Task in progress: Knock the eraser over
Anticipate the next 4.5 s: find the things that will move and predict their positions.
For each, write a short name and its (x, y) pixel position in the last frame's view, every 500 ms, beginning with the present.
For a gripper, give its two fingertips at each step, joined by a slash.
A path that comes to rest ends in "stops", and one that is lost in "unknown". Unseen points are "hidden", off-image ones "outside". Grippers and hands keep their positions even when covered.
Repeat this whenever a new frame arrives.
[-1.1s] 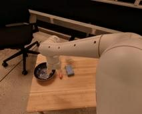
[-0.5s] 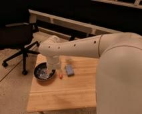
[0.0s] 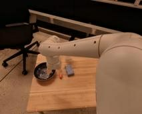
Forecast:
robot's right gripper: (49, 75)/(63, 73) (49, 75)/(63, 73) (49, 75)/(63, 73) (47, 72)/(61, 70) (49, 60)/(62, 58) (51, 59)/(63, 56) (50, 58)/(61, 55) (49, 60)/(59, 57) (49, 56)/(59, 54) (50, 56)/(60, 53)

